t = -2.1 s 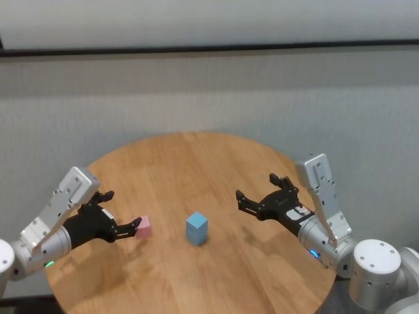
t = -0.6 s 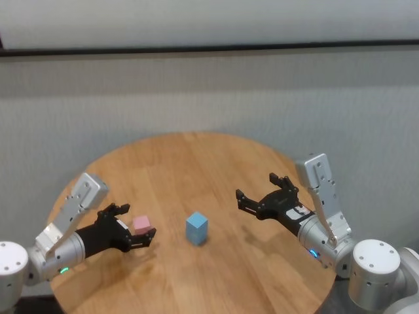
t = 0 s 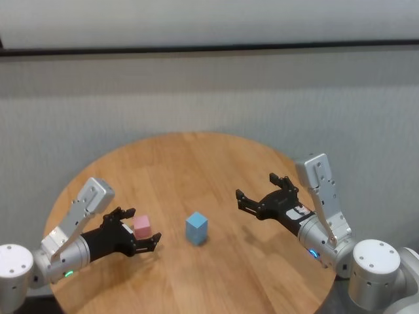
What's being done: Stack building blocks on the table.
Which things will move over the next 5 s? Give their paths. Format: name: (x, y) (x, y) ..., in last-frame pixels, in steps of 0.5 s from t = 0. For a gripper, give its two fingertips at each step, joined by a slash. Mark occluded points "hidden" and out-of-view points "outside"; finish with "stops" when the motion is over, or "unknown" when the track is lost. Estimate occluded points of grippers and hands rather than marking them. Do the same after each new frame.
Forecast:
pink cube block: (142, 227) (142, 227) (142, 227) (142, 227) (142, 227) (143, 227) (146, 220) (148, 207) (160, 198) (171, 200) (182, 201)
robot's left gripper: (135, 207)/(159, 230) (135, 206)/(159, 229) (136, 206)/(160, 229) (136, 207)/(160, 229) (137, 208)/(159, 228) (139, 211)/(155, 226) (138, 206)/(151, 219) (143, 189)/(156, 204) (162, 182)/(174, 197) (174, 184)/(186, 199) (182, 185)/(195, 200)

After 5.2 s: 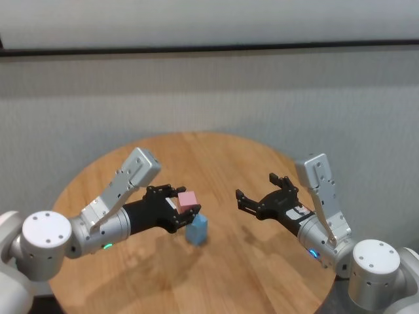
pink cube block: (187, 202) (193, 205) (196, 207) (195, 208) (196, 209) (197, 210) (198, 211) (197, 211) stops
robot's left gripper: (187, 186)/(200, 201) (194, 190)/(207, 205) (196, 191)/(208, 206) (195, 192)/(207, 206) (196, 192)/(208, 207) (197, 193)/(209, 208) (196, 195)/(209, 210) (193, 190)/(211, 211) (183, 179)/(207, 204) (165, 162)/(191, 186) (156, 150)/(182, 174)

